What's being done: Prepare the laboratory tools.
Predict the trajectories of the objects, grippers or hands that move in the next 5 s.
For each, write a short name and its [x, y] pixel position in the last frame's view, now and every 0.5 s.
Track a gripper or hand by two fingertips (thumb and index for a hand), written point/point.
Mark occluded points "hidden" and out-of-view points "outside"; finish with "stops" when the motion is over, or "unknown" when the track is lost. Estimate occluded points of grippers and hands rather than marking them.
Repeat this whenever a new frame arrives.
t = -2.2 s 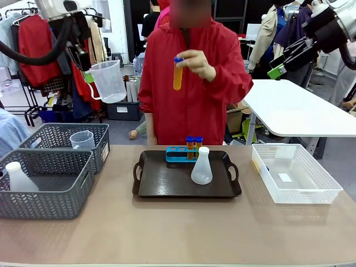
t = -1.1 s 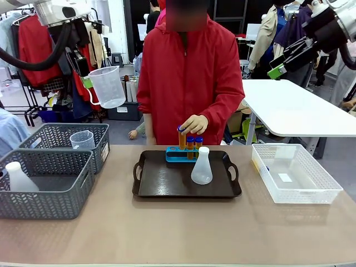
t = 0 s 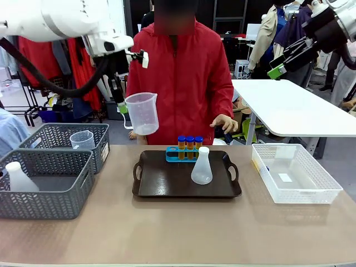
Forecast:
clear plastic measuring jug: [142, 113] [151, 128] [153, 131] [160, 142] [165, 153] [166, 161] [167, 163] stops
blue-capped test tube with orange liquid: [261, 167] [261, 167] [261, 167] [263, 168] [267, 163] [256, 133] [220, 79] [200, 46] hidden hidden hidden
hand on the right: [211, 126]/[224, 129] [222, 122]/[232, 127] [263, 153]/[271, 157] [263, 158]/[273, 165] [265, 157]/[275, 163] [256, 129]/[263, 128] [224, 76]/[226, 68] [204, 36]/[200, 33] outside outside outside
robot's left gripper: [127, 114]/[127, 113] [138, 129]/[138, 127] [138, 131]/[139, 129] [144, 137]/[145, 135] [152, 152]/[152, 150] [154, 160]/[155, 158] [154, 161]/[155, 159] [152, 163]/[155, 155] [150, 160]/[155, 148] stops

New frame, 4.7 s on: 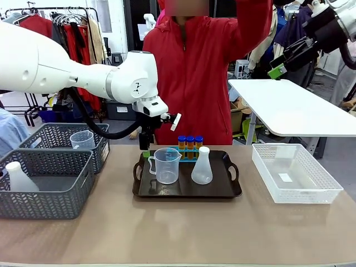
hand on the right: outside outside outside outside outside [175, 132]/[170, 132] [174, 133]/[179, 137] [196, 127]/[201, 130] [205, 136]/[208, 139] [207, 144]/[210, 147] outside
hand on the left: outside outside [157, 147]/[154, 153] [156, 147]/[154, 153] [156, 148]/[153, 154] [155, 148]/[152, 154] [150, 148]/[147, 155] [145, 150]/[141, 156] [144, 150]/[141, 156] [145, 150]/[142, 156] outside
robot's left gripper: [149, 158]/[154, 146] [149, 159]/[154, 146] [146, 153]/[151, 141] [136, 135]/[138, 124] [129, 114]/[130, 105] [125, 107]/[125, 98] [126, 108]/[127, 100] [118, 97]/[120, 94] [117, 83]/[117, 79] [117, 80]/[116, 76] [117, 79]/[116, 75]

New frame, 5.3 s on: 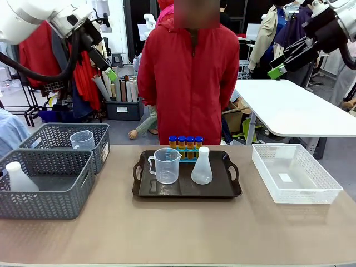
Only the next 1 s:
robot's left gripper: [117, 80]/[116, 75] [116, 79]/[116, 74] [112, 73]/[113, 68]

